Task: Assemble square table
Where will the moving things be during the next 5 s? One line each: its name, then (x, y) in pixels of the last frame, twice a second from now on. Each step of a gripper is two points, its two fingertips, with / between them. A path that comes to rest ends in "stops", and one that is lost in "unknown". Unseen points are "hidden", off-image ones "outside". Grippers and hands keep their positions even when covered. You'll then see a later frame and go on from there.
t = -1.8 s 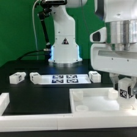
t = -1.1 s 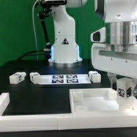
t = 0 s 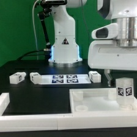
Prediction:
white table leg: (125, 93) (125, 93) (125, 93) (125, 93) (126, 94) (127, 94) stops
gripper: (115, 87)/outside (113, 87)/outside (114, 89)/(136, 87) (120, 88)/(131, 88) (121, 88)/(133, 90) (131, 89)/outside (128, 88)/outside (119, 88)/outside (116, 90)/outside (123, 91)/(136, 91) (124, 91)/(135, 93)

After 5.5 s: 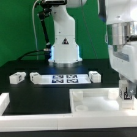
gripper: (128, 91)/(131, 94) (128, 90)/(131, 96) (120, 91)/outside (115, 92)/outside (121, 93)/(133, 94) (121, 92)/(127, 95) (124, 92)/(123, 95) (121, 90)/(131, 96) (115, 92)/(135, 96) (123, 92)/outside (123, 92)/(130, 94)

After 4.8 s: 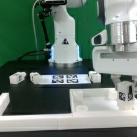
white table leg: (125, 96) (124, 96) (122, 97) (121, 97) (121, 97) (121, 97) (124, 97) (126, 97) (123, 97) (121, 96) (121, 96)
white square tabletop: (103, 102) (101, 102) (99, 102) (98, 102) (98, 102) (98, 102) (101, 102) (102, 102) (100, 100) (99, 101) (99, 101)
gripper: (123, 92)/(133, 94) (124, 91)/(126, 95) (124, 92)/(122, 96) (127, 90)/(136, 97) (119, 92)/outside (115, 93)/outside (121, 93)/(131, 95) (127, 92)/(130, 96) (128, 92)/(126, 96) (126, 92)/(123, 97) (131, 73)/(129, 79)

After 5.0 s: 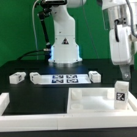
gripper: (131, 73)/(129, 79) (131, 73)/(128, 80) (127, 67)/(133, 71) (128, 66)/(134, 71) (118, 67)/(132, 71) (114, 69)/(134, 71) (102, 70)/(122, 70) (99, 72)/(119, 71) (94, 75)/(112, 73) (89, 72)/(107, 70) (89, 73)/(105, 71)

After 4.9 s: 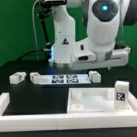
white table leg: (95, 77) (95, 77) (95, 77) (95, 77) (94, 77) (94, 73) (94, 64) (93, 57) (91, 57) (88, 57) (73, 55)
gripper: (89, 73)/(106, 71) (88, 74)/(104, 72) (86, 75)/(102, 73) (87, 77)/(103, 77) (91, 77)/(98, 77) (90, 76)/(98, 76) (90, 56)/(99, 56) (90, 56)/(99, 55) (86, 46)/(97, 45) (85, 50)/(95, 49) (65, 46)/(78, 45)

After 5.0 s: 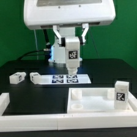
white table leg: (121, 96) (121, 96) (121, 96) (121, 96) (121, 96) (121, 96) (122, 96) (123, 94) stops
white table leg: (73, 55) (71, 60) (67, 73) (74, 77) (70, 77) (72, 81) (76, 88) (80, 93) (79, 94) stops
gripper: (65, 46)/(78, 45) (64, 49)/(77, 48) (59, 63)/(71, 63) (67, 69)/(79, 68) (62, 66)/(75, 66) (66, 73)/(78, 73) (71, 80)/(82, 80) (73, 85)/(85, 85) (75, 86)/(87, 86) (68, 86)/(94, 86) (67, 86)/(93, 86)

